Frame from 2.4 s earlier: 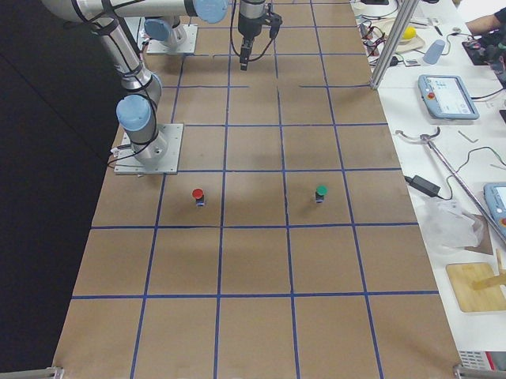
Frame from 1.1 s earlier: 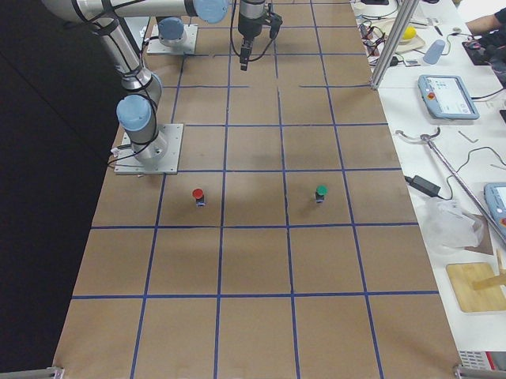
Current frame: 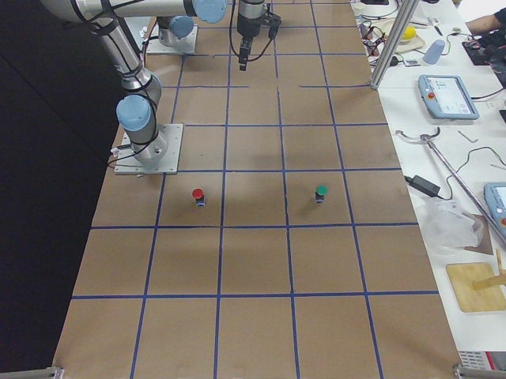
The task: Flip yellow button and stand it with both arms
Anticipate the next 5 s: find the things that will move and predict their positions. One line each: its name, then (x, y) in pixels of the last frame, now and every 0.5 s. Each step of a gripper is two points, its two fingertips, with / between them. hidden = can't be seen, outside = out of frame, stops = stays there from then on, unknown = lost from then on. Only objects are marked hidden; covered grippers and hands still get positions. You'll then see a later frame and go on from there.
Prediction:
robot's left gripper: (261, 9)/(262, 17) (260, 12)/(261, 19) (261, 17)/(261, 20) (261, 27)/(263, 25) (261, 38)/(263, 32) (261, 37)/(262, 27) (259, 29)/(260, 17) (258, 27)/(258, 15) (258, 27)/(258, 14) (258, 26)/(258, 14) (258, 29)/(259, 7)
robot's right gripper: (247, 55)/(243, 70) (248, 55)/(243, 70) (248, 55)/(243, 70) (249, 52)/(244, 68) (260, 38)/(246, 55) (269, 24)/(251, 40) (276, 21)/(257, 36) (277, 15)/(257, 29) (273, 15)/(254, 28) (268, 18)/(258, 26) (269, 18)/(260, 25)

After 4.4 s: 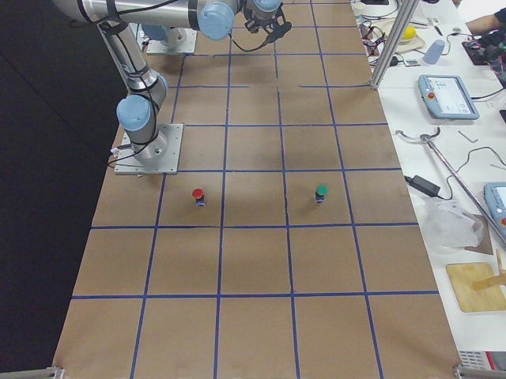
yellow push button: hidden hidden hidden (265, 54) (261, 76) (257, 102) (252, 133) (256, 156) (262, 178) (264, 186) (265, 191)
robot's left gripper: (258, 27)/(258, 14) (258, 28)/(258, 11) (261, 25)/(264, 0) (271, 20)/(275, 3) (274, 13)/(277, 9) outside/(271, 4) outside/(269, 2) outside/(270, 1) stops
robot's right gripper: (269, 18)/(257, 27) (268, 18)/(259, 25) (271, 22)/(262, 29) (270, 47)/(263, 56) (264, 72)/(263, 81) (262, 95)/(263, 105) (256, 133)/(255, 143) (258, 153)/(254, 162) (266, 175)/(261, 183) (268, 182)/(262, 190) (270, 188)/(264, 195)

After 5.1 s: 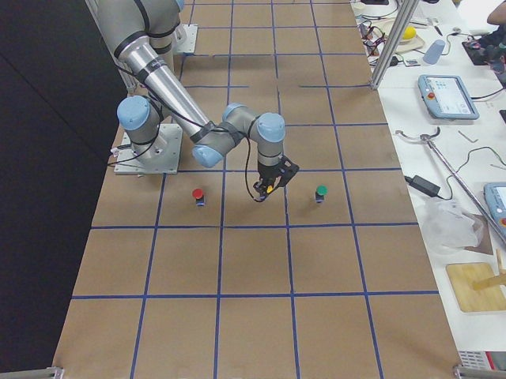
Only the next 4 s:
robot's right gripper: (270, 188)/(264, 195) (271, 187)/(262, 196) (272, 183)/(260, 196) (269, 155)/(257, 172) (262, 96)/(255, 113) (253, 62)/(249, 77) (250, 59)/(247, 74) stops

